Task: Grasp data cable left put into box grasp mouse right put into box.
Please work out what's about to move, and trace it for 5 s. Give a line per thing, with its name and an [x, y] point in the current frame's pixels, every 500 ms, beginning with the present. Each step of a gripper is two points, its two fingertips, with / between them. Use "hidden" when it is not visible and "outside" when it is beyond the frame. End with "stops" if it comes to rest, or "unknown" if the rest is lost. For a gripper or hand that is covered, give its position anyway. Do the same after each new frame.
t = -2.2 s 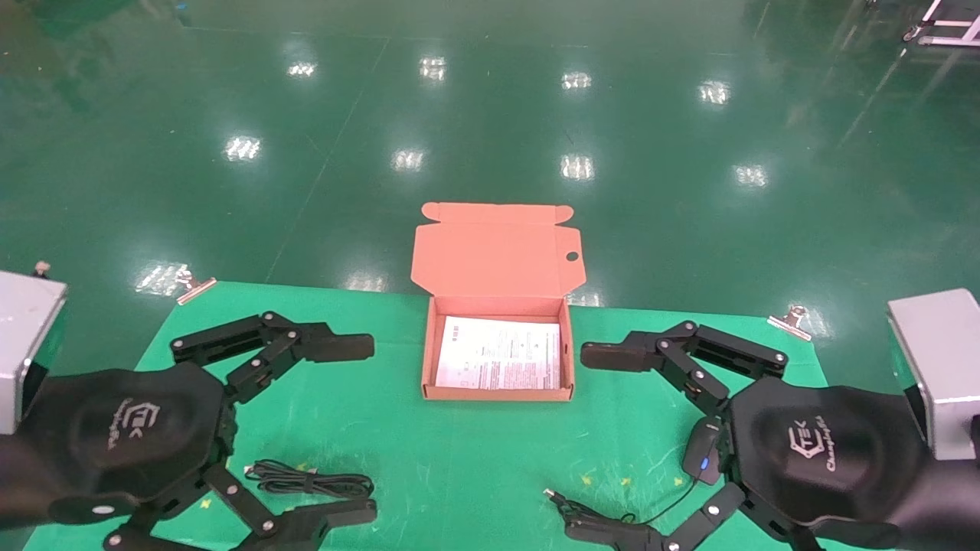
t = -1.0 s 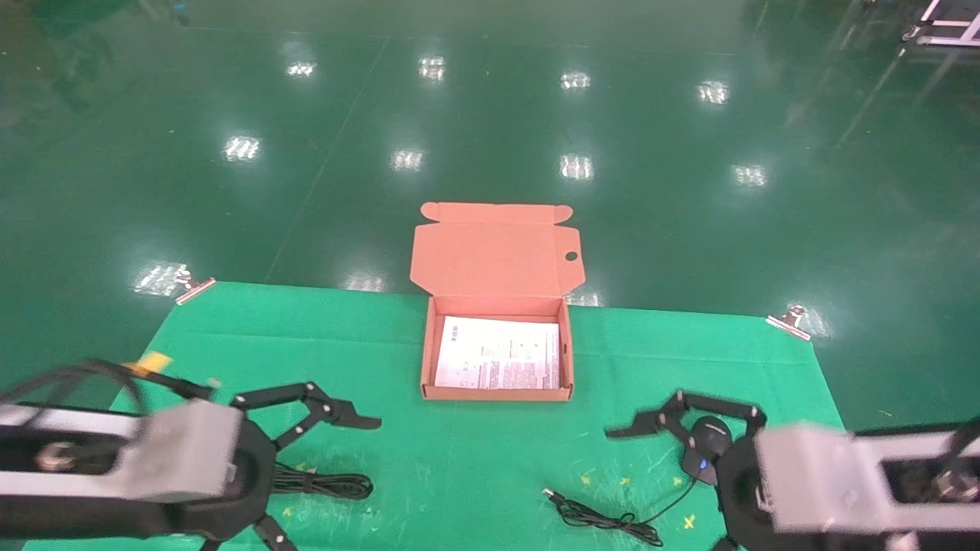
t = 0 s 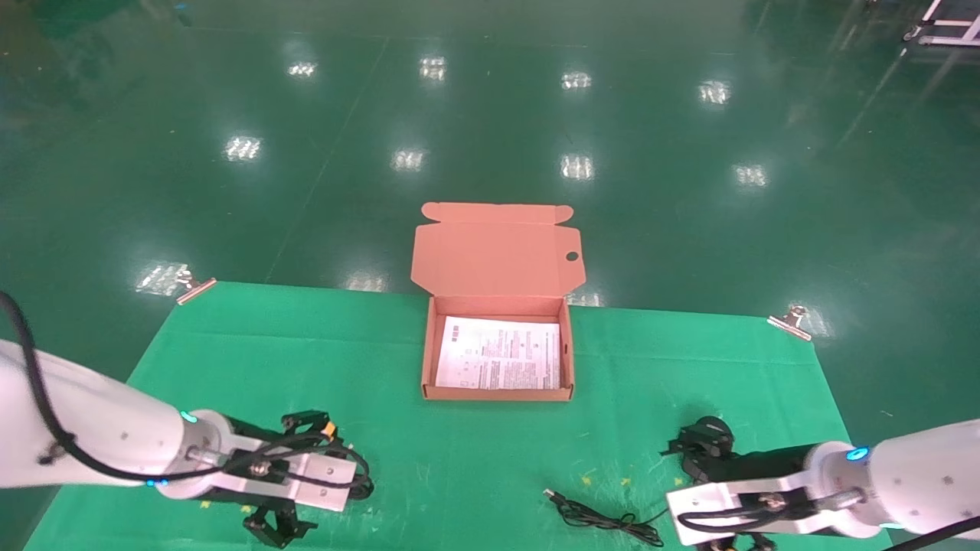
coiled black data cable: [309, 481] [309, 481] [309, 481] [309, 481] [309, 481] [310, 472] [299, 453] [340, 282] [363, 181] [358, 187] [312, 223]
black wired mouse: [706, 448] [706, 448] [706, 448] [706, 448] [706, 448] [708, 446] [710, 439] [593, 275] [518, 179] [508, 188] [492, 249]
robot's left gripper: [307, 535]/[332, 467] [313, 533]/[323, 469] [314, 518]/[318, 459] [310, 514]/[313, 458] [314, 509]/[316, 464] [317, 498]/[318, 477] [307, 440]/[307, 431] [331, 271]/[331, 262] [373, 190]/[371, 180] [363, 202]/[362, 193] [315, 242]/[314, 233]
robot's right gripper: [692, 541]/[666, 471] [643, 537]/[630, 471] [625, 543]/[615, 479] [626, 541]/[618, 480] [623, 534]/[617, 486] [619, 520]/[616, 498] [631, 457]/[630, 451] [616, 240]/[617, 235] [526, 98]/[527, 92] [506, 115]/[507, 110] [482, 187]/[483, 183]

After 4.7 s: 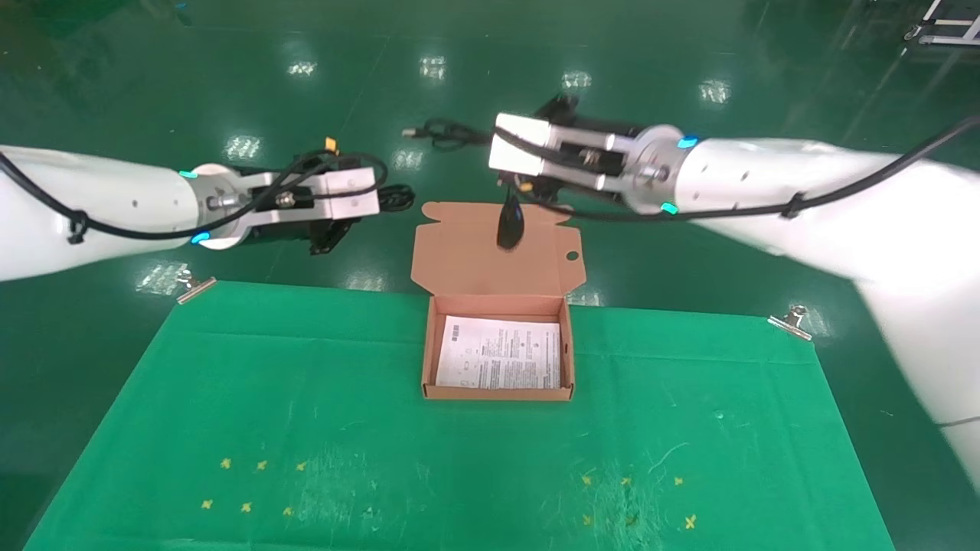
coiled black data cable: [345, 202] [290, 236] [257, 257] [257, 257] [262, 260] [312, 278] [390, 304] [468, 331] [494, 339] [499, 350] [499, 355]
black wired mouse: [510, 222] [480, 268] [459, 317] [470, 344] [471, 357] [468, 363] stops
robot's left gripper: [349, 217]/[348, 208] [288, 258]/[287, 249] [257, 272]/[257, 263] [257, 272]/[256, 263] [259, 274]/[259, 265] [321, 293]/[320, 285] [426, 316]/[426, 307] [489, 340]/[489, 332] [494, 342]/[494, 334] [493, 338]/[493, 322] [492, 229]/[488, 189]
robot's right gripper: [499, 144]/[500, 139] [468, 211]/[469, 206] [450, 255]/[451, 251] [485, 297]/[486, 293] [489, 310]/[491, 305] [527, 294]/[533, 275] [582, 284]/[597, 241] [623, 290]/[643, 232] [635, 291]/[656, 231] [635, 290]/[656, 229] [652, 230]/[673, 165]

